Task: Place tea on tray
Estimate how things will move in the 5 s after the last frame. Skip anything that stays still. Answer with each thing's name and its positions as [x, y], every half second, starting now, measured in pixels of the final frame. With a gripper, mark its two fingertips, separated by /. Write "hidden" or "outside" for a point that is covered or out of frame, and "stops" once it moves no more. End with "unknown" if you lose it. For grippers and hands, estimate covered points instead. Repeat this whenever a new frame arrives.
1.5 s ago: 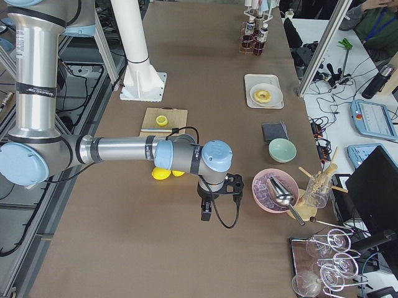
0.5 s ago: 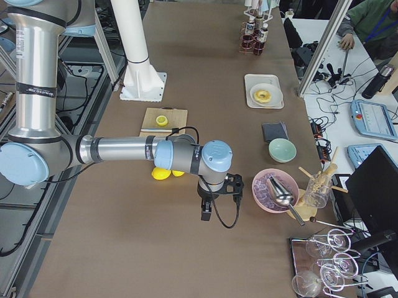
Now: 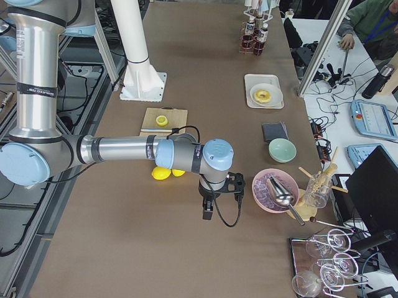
robot's left gripper: outside outside outside outside [244, 6]/[242, 11] [247, 10]/[245, 15] [248, 16]/[247, 21] [250, 17]/[249, 22] [252, 18]/[251, 22] stops
robot's right gripper: [207, 193]/[206, 215] [207, 193]/[206, 215] [211, 191]/[211, 213] [226, 182]/[232, 203] [233, 168]/[242, 186] [236, 151]/[247, 167] [236, 148]/[248, 164] stops

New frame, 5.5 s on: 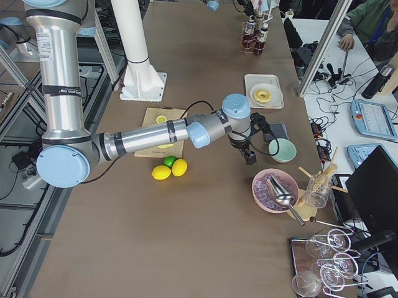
dark tea bottle with white cap: [249, 32] [249, 18] [249, 8] [243, 22] [235, 38] [223, 59] [218, 69] [217, 74] stops
robot's left gripper: [255, 18]/[254, 21] [258, 6]/[257, 8] outside outside/[250, 0] [242, 25]/[241, 27] [229, 45]/[227, 48] [224, 57]/[222, 60] [222, 60]/[221, 63] [222, 60]/[220, 64] [226, 45]/[221, 51] [232, 32]/[228, 38]
robot's right gripper: [237, 147]/[249, 163] [237, 147]/[249, 163] [239, 143]/[252, 159] [244, 122]/[258, 134] [244, 105]/[259, 114] [244, 93]/[259, 102] [242, 91]/[257, 98] [242, 90]/[257, 98] [242, 90]/[257, 98] [241, 86]/[256, 93] [234, 69]/[247, 77]

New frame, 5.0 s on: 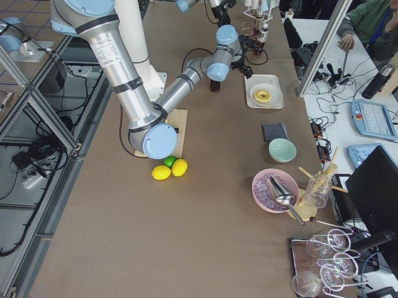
dark tea bottle with white cap: [216, 77] [216, 77] [216, 77] [216, 77] [216, 77] [216, 77] [216, 75] [228, 72] [242, 68] [257, 64] [261, 66]
robot's left gripper: [232, 32]/[228, 38] [231, 20]/[228, 26] [230, 18]/[225, 25] stops
robot's right gripper: [235, 69]/[248, 77] [223, 57]/[234, 66] [215, 55]/[223, 64] [214, 61]/[221, 69] [214, 59]/[221, 66] [216, 61]/[222, 67] [217, 61]/[221, 65] [226, 54]/[229, 57] [246, 49]/[249, 51] [262, 48]/[265, 50] [267, 51]/[269, 54]

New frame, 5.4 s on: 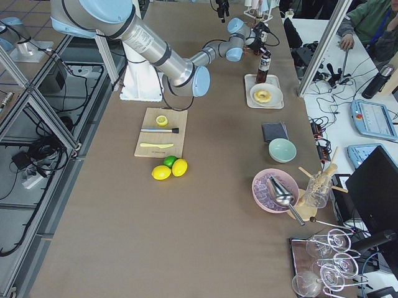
robot's left gripper: [229, 18]/[224, 24] [229, 18]/[225, 24] [229, 18]/[225, 24] [227, 14]/[224, 18] [227, 1]/[224, 6] outside outside outside outside outside outside
robot's right gripper: [267, 53]/[270, 55] [267, 53]/[270, 56] [264, 48]/[271, 55] [260, 52]/[268, 61] [255, 73]/[261, 83] [242, 103]/[248, 116] [229, 145]/[236, 162] [201, 194]/[206, 215] [193, 211]/[197, 235] [199, 199]/[200, 222] [200, 197]/[201, 220]

